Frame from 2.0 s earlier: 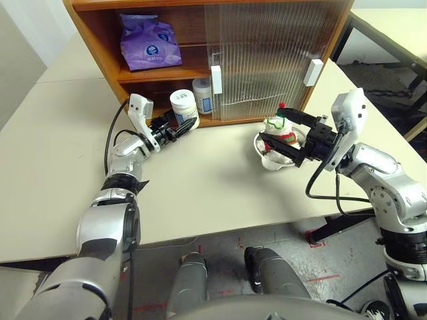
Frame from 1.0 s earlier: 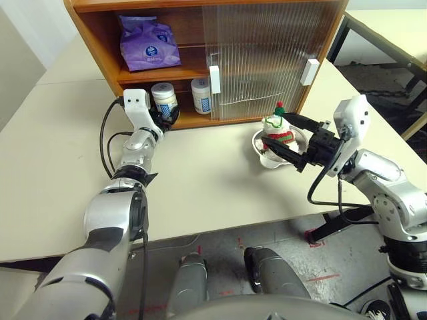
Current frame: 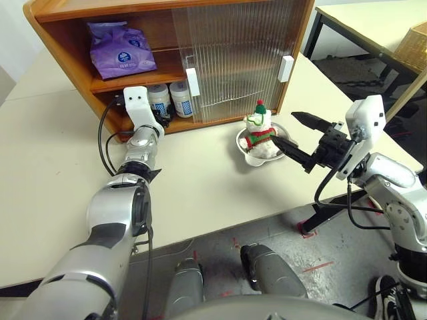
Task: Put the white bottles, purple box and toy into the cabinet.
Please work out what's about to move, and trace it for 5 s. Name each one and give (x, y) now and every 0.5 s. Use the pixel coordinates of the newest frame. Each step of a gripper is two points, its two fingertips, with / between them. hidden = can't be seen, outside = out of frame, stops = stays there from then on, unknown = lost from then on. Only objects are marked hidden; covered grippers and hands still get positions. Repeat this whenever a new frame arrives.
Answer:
white bottle with blue label: (159, 101) (150, 103) (149, 103) (154, 102) (166, 99) (172, 99) (173, 99) (172, 100) (172, 101) stops
ribbed glass sliding door with white handle: (236, 61) (235, 61) (235, 61) (241, 61) (254, 62) (260, 63) (261, 64) (260, 64) (258, 65) (252, 65) (229, 67)
cracked ribbed glass sliding door with white handle: (244, 60) (243, 60) (243, 60) (248, 60) (261, 61) (267, 62) (268, 62) (267, 63) (266, 63) stops
white plush toy with green hat: (260, 133) (260, 133) (260, 133) (264, 133) (274, 134) (278, 135) (279, 135) (278, 136) stops
steel bowl with ear tabs: (263, 143) (262, 143) (262, 143) (266, 143) (276, 144) stops
left gripper: (149, 102)/(171, 105) (139, 103)/(162, 105) (132, 105)/(164, 107) (135, 111)/(166, 113) (151, 118)/(178, 121) (205, 108)/(215, 110) (231, 95)/(234, 97) (228, 88)/(231, 90) (224, 81)/(227, 82) (216, 80)/(219, 81) (194, 79)/(197, 79)
right gripper: (270, 136)/(291, 113) (270, 135)/(290, 111) (269, 133)/(289, 109) (266, 133)/(285, 109) (263, 133)/(282, 109) (259, 133)/(278, 110) stops

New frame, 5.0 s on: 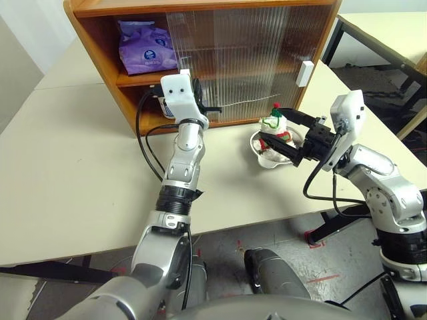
white bottle with blue label: (169, 101) (165, 103) (163, 103) (159, 104) (162, 103) (159, 103) (159, 103) (164, 102) (166, 101) stops
ribbed glass sliding door with white handle: (229, 67) (210, 69) (190, 70) (170, 71) (160, 71) (155, 71) (155, 71) (160, 70) (161, 70) (163, 69) (164, 68)
cracked ribbed glass sliding door with white handle: (263, 63) (259, 63) (257, 63) (253, 63) (256, 62) (253, 62) (253, 62) (259, 63) (262, 63) stops
white plush toy with green hat: (276, 136) (272, 135) (271, 134) (268, 133) (271, 134) (268, 133) (268, 133) (273, 135) (275, 137) stops
left gripper: (194, 79)/(197, 79) (176, 80)/(179, 81) (156, 81)/(159, 82) (134, 80)/(138, 80) (122, 80)/(125, 80) (115, 80)/(119, 80) (117, 81)/(120, 81) (156, 83)/(160, 85) (195, 93)/(202, 101) (187, 95)/(199, 108) (180, 97)/(196, 116)
right gripper: (259, 133)/(277, 109) (259, 133)/(277, 109) (258, 132)/(276, 109) (258, 131)/(276, 108) (257, 130)/(274, 106) (257, 129)/(274, 106) (257, 129)/(274, 106) (257, 129)/(274, 106) (261, 125)/(279, 103) (271, 115)/(291, 95) (280, 105)/(303, 87)

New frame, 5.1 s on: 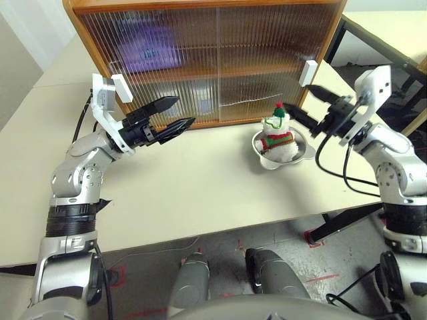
cracked ribbed glass sliding door with white handle: (266, 62) (268, 61) (269, 61) (268, 61) (264, 61) (251, 61) (233, 62) (211, 63) (189, 64) (184, 64) (184, 65)
left gripper: (179, 97)/(195, 118) (179, 103)/(197, 123) (181, 105)/(198, 125) (181, 105)/(198, 125) (180, 105)/(197, 127) (180, 106)/(197, 127) (180, 106)/(197, 127) (180, 105)/(197, 127) (181, 105)/(198, 126) (183, 104)/(200, 125) (187, 103)/(204, 124)
right gripper: (282, 103)/(306, 85) (314, 87)/(323, 81) (327, 73)/(330, 72) (322, 74)/(325, 72) (316, 70)/(319, 68) (301, 66)/(304, 64) (281, 66)/(283, 64) (260, 70)/(262, 68) (238, 73)/(241, 71) (245, 73)/(250, 70) (264, 70)/(274, 66)

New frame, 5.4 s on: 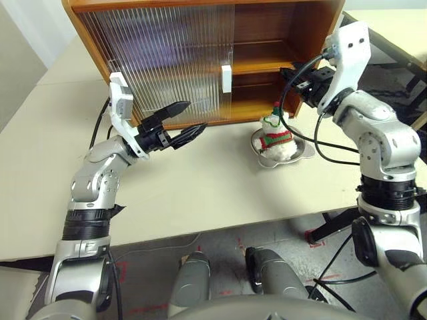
white plush toy with green hat: (276, 135) (277, 135) (278, 135) (279, 135) (280, 135) (281, 135) (280, 135) (278, 135) (279, 135) (281, 127) (289, 73)
right gripper: (280, 69)/(294, 63) (282, 112)/(309, 99) (270, 128)/(294, 118) (279, 136)/(305, 127) (272, 135)/(296, 127) (267, 137)/(291, 129) (266, 139)/(289, 130) (264, 137)/(287, 128) (268, 136)/(284, 129) (274, 129)/(284, 124) (282, 77)/(293, 72)

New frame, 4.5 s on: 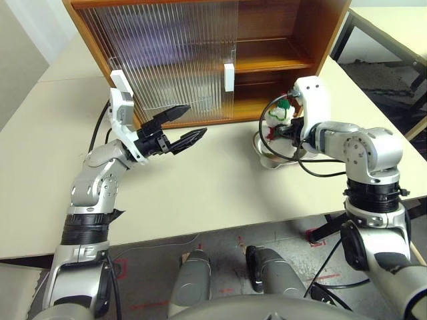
white plush toy with green hat: (281, 127) (289, 73) (290, 59) (284, 47) (281, 40) (278, 37) (277, 37) (277, 37) (273, 34) (272, 36) (272, 38)
right gripper: (274, 129)/(284, 124) (282, 77)/(293, 72) (284, 59)/(295, 54) (280, 47)/(290, 43) (276, 41)/(286, 37) (273, 37)/(283, 34) (271, 38)/(282, 35) (270, 37)/(282, 34) (264, 38)/(289, 32) (264, 30)/(294, 25) (272, 28)/(302, 23)

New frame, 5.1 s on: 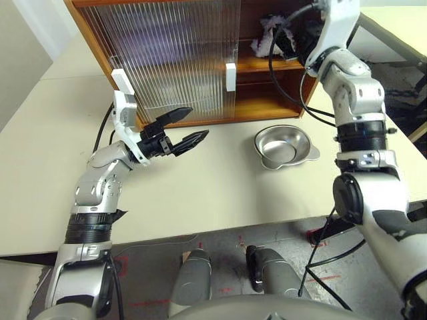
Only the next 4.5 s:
white plush toy with green hat: (272, 38) (270, 39) (268, 39) (277, 38) (279, 37) (280, 37) stops
right gripper: (274, 28)/(304, 23) (295, 67)/(322, 64) (316, 109)/(338, 111) (332, 120)/(335, 136) (330, 131)/(327, 150) (325, 141)/(321, 163) (320, 144)/(314, 164) (318, 142)/(312, 163) (316, 151)/(317, 155) (319, 144)/(320, 147)

